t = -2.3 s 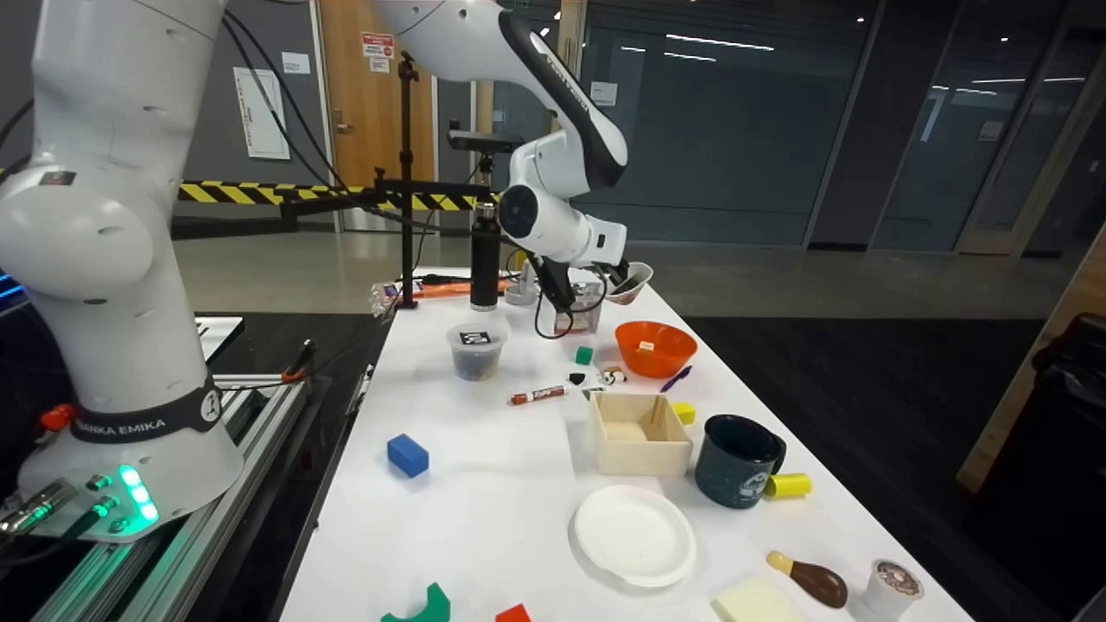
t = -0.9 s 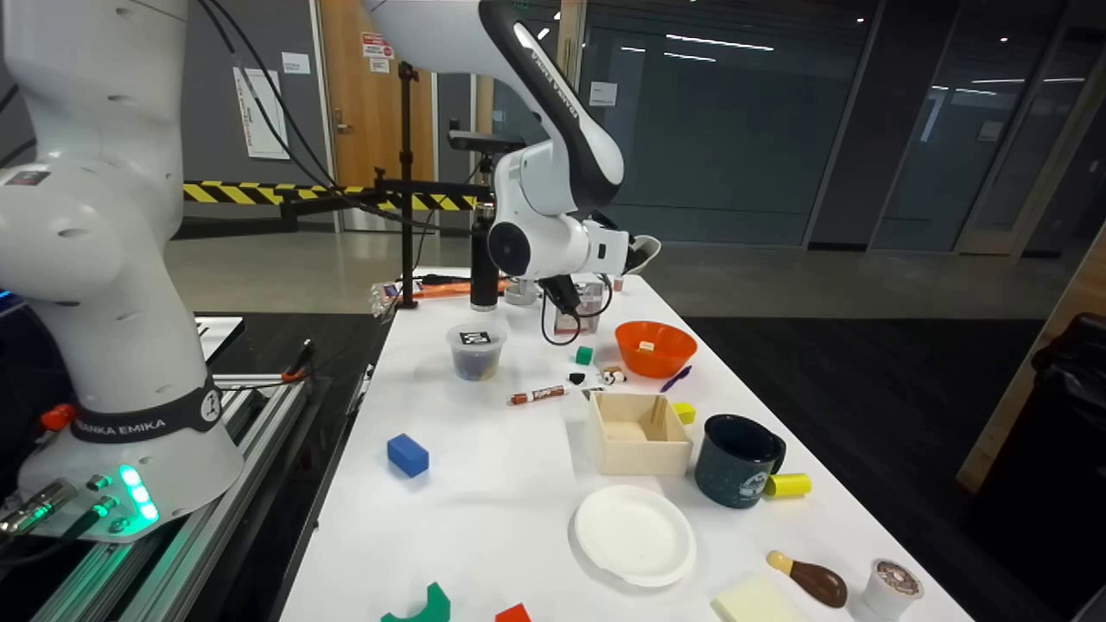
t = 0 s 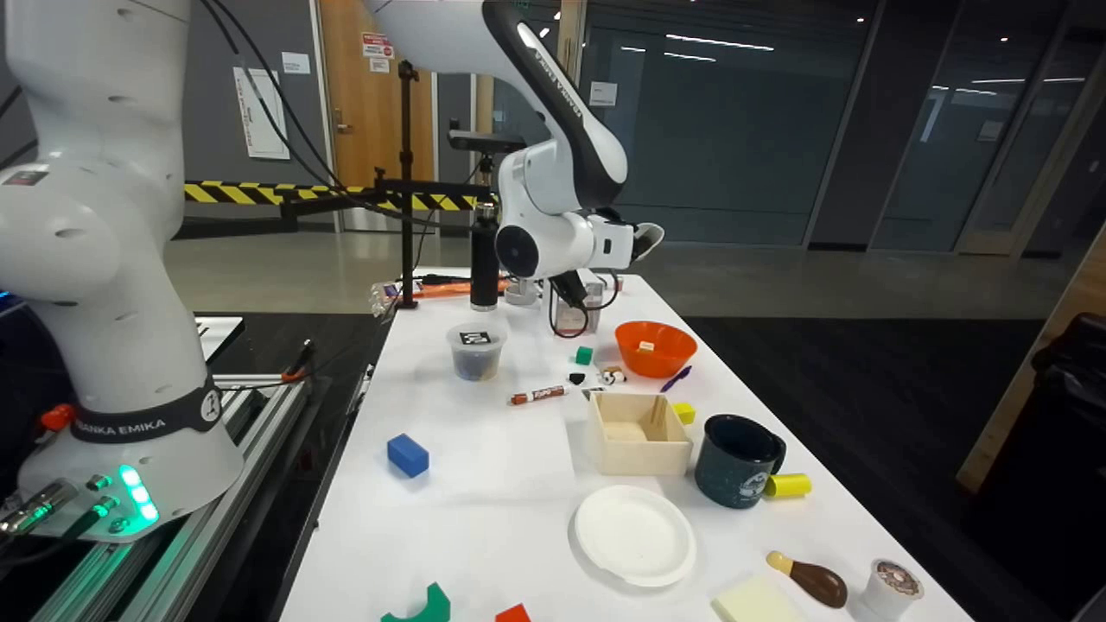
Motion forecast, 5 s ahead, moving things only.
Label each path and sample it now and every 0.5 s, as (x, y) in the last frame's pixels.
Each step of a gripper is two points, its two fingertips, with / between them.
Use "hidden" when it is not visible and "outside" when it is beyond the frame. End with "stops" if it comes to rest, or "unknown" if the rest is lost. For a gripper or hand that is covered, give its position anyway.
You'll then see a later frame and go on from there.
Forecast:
patterned paper cup: (641, 244) (647, 239) (653, 235) (656, 230) (654, 227) (654, 222) (654, 216) (655, 210) (655, 221) stops
gripper: (631, 231)/(630, 230) (644, 228)/(643, 227) (647, 224)/(646, 223) (648, 220)/(647, 219) (644, 217)/(643, 216) (646, 209)/(645, 208) (646, 201)/(645, 200) (646, 202)/(646, 200) (646, 215)/(645, 213) stops

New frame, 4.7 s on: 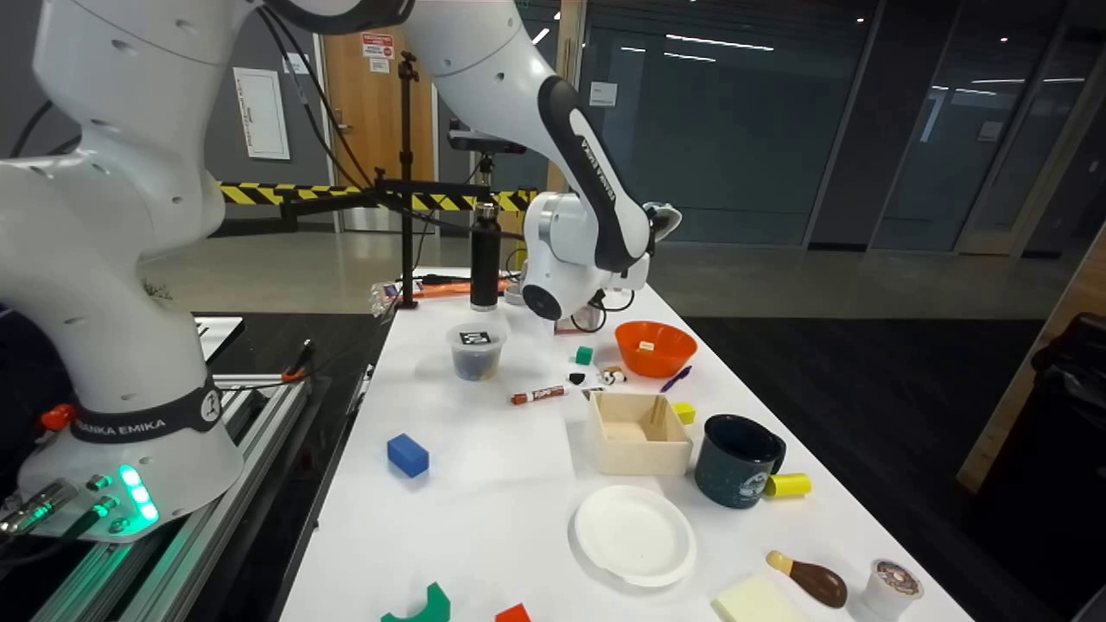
patterned paper cup: (658, 223) (655, 222) (655, 217) (661, 210) (664, 203) (665, 198) (667, 193) (669, 196) (672, 224) (683, 281) (662, 309)
gripper: (649, 214)/(648, 213) (647, 214)/(646, 213) (644, 209)/(644, 207) (653, 204)/(652, 202) (656, 197)/(655, 196) (657, 195)/(656, 194) (658, 190)/(657, 189) (660, 192)/(659, 191) (661, 214)/(660, 212) (682, 276)/(681, 275) (656, 297)/(655, 296)

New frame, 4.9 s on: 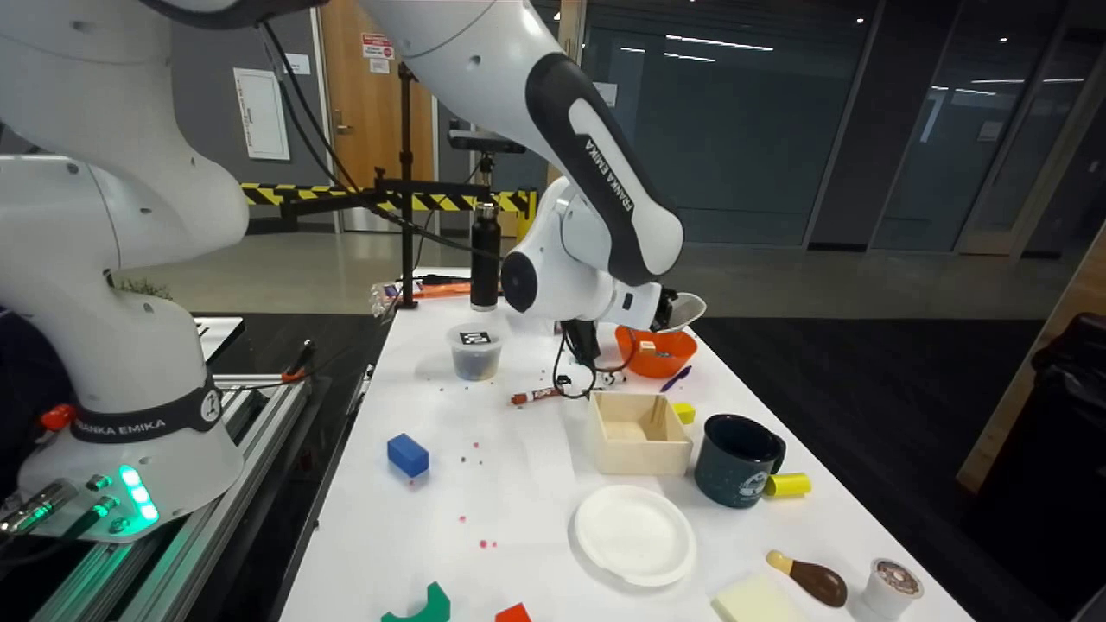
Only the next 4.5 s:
patterned paper cup: (677, 314) (621, 296) (586, 280) (578, 303) (580, 324) (584, 342) (587, 360) (593, 364) stops
gripper: (670, 299)/(670, 298) (621, 277)/(620, 276) (586, 251)/(584, 250) (579, 270)/(578, 270) (573, 315)/(571, 315) (583, 317)/(582, 317) (588, 329)/(587, 329) (598, 332)/(597, 332) (600, 339)/(599, 339) (609, 327)/(601, 326)

